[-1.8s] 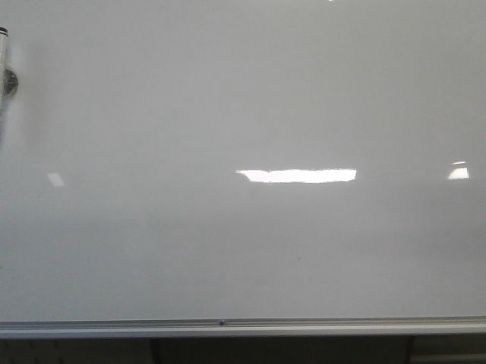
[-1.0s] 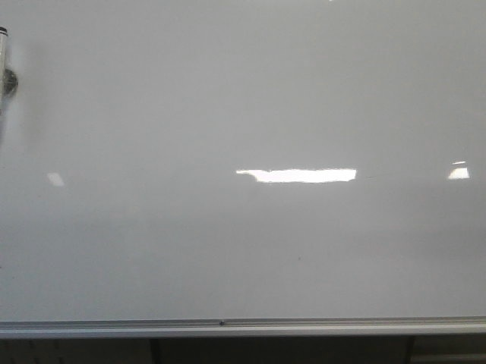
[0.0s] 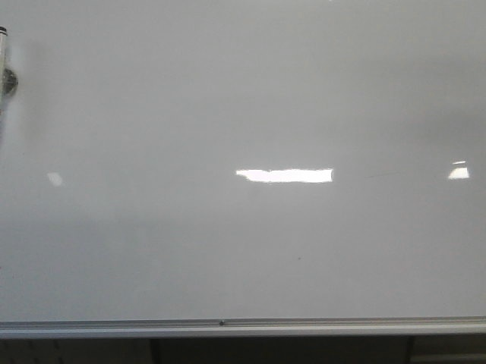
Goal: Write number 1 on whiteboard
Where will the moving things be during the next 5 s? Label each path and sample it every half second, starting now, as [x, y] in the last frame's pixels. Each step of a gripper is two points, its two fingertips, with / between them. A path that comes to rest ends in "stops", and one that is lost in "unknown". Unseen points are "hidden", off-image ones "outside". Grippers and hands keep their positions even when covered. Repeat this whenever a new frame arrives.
black-tipped white marker with taped magnet: [1, 83] [1, 83] [1, 83] [1, 83] [1, 83] [1, 83] [1, 83] [1, 82] [27, 55] [54, 27] [90, 15]
left gripper: outside outside outside outside outside [22, 55]/[23, 105] [31, 71]/[30, 119] [30, 75]/[7, 118] [36, 72]/[28, 91] [43, 68]/[50, 64] [70, 69]/[85, 53]

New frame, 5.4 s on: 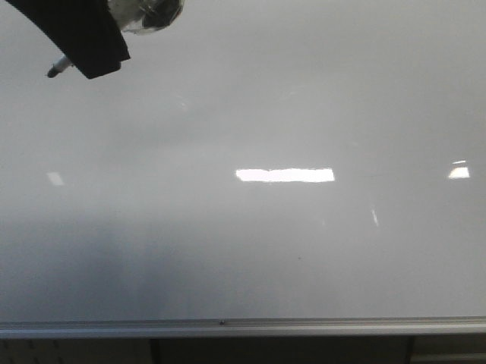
black-tipped white marker with taped magnet: [127, 14] [130, 11] [133, 8] [135, 9] [138, 9] hidden hidden hidden [483, 26] [480, 32] [470, 31]
right gripper: outside outside [201, 3]/[196, 0] [204, 4]/[198, 0] [207, 5]/[200, 0] outside outside outside outside outside [471, 32]/[469, 20]

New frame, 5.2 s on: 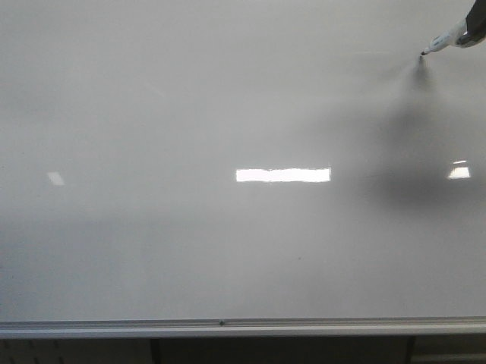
black-tipped white marker with taped magnet: [466, 30] [466, 41] [483, 93] [483, 60] [292, 0] hidden hidden hidden hidden [2, 5] [20, 34]
right gripper: [471, 32]/[469, 20] [471, 50]/[465, 34] [464, 33]/[458, 20] outside outside outside outside [219, 9]/[212, 2] outside outside outside

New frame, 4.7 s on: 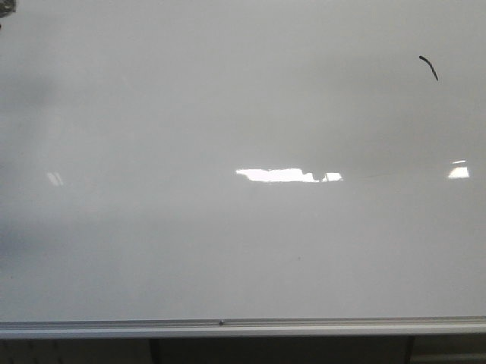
black-tipped white marker with taped magnet: [2, 5] [32, 52] [38, 75] [41, 84] stops
left gripper: outside [59, 42]/[42, 82] [68, 69]/[57, 104] outside outside outside outside outside outside outside outside

